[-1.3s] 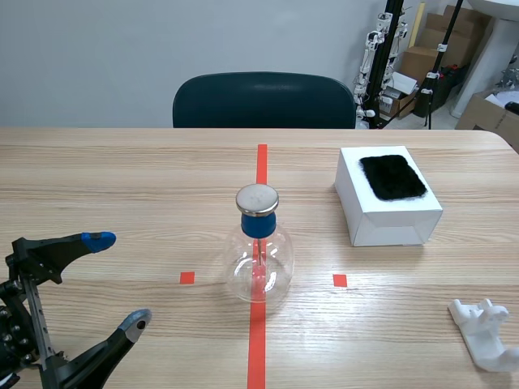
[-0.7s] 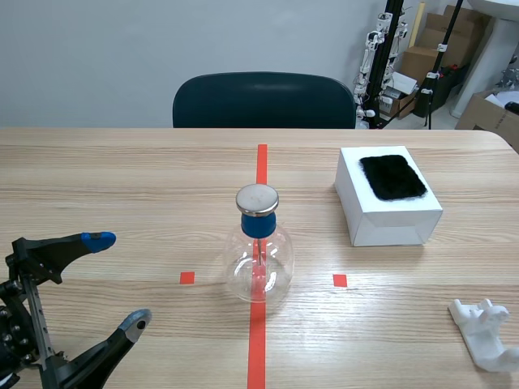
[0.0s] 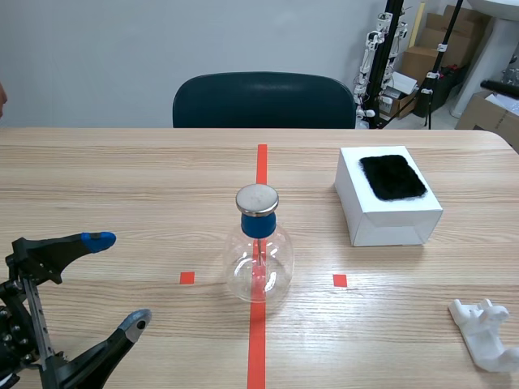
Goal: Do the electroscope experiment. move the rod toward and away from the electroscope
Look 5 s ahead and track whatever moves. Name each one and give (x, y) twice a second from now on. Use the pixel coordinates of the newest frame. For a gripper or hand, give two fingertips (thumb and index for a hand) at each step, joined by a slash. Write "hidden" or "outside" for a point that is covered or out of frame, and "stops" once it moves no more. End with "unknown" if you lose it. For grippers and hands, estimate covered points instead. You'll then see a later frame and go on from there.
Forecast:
black rubber rod: (503, 89) (451, 55) (375, 124) (372, 143) (370, 158) (379, 137) (429, 101) (458, 166) (456, 297) (452, 309) (450, 312)
human hand: (6, 100)/(1, 115) (8, 107)/(2, 122) outside outside outside (20, 87)/(41, 101) outside outside outside outside outside
robot's right gripper: outside outside (466, 116)/(470, 104) (455, 136)/(456, 125) (451, 138)/(453, 128) (453, 131)/(455, 120) outside outside outside outside outside

